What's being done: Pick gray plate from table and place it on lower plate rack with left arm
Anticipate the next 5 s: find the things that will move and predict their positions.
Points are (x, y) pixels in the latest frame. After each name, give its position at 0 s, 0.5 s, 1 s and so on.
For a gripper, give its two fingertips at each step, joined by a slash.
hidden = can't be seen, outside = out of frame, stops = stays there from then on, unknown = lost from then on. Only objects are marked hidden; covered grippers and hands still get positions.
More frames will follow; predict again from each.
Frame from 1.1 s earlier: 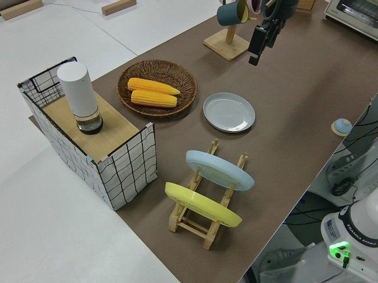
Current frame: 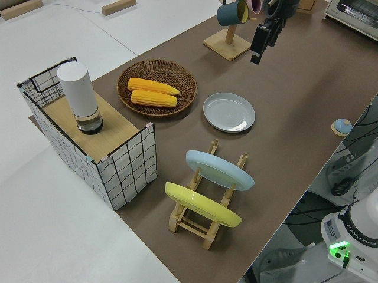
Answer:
gray plate: (229, 112) (229, 112) (229, 112) (229, 112) (229, 112) (229, 112) (229, 112) (230, 112) (231, 110) (231, 107) (238, 111)
robot gripper: (255, 63)/(271, 46) (252, 68)/(268, 50) (248, 75)/(264, 58) (237, 100)/(251, 83) (226, 124)/(239, 106) (223, 131)/(234, 114) (219, 139)/(230, 123) (222, 133)/(226, 126) (223, 125)/(224, 122) (223, 117)/(224, 113) (232, 109)/(233, 106)

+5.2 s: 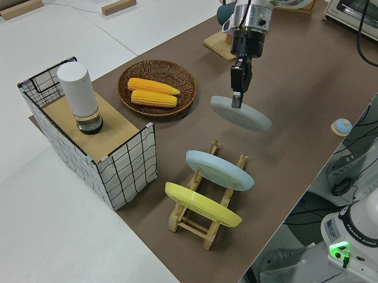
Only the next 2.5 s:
gray plate: (241, 114) (238, 126) (236, 139) (234, 144) stops
robot gripper: (236, 107)/(237, 104) (234, 116)/(236, 113) (233, 126)/(234, 122) (237, 109)/(242, 103) (245, 75)/(254, 63) (252, 47)/(265, 32)

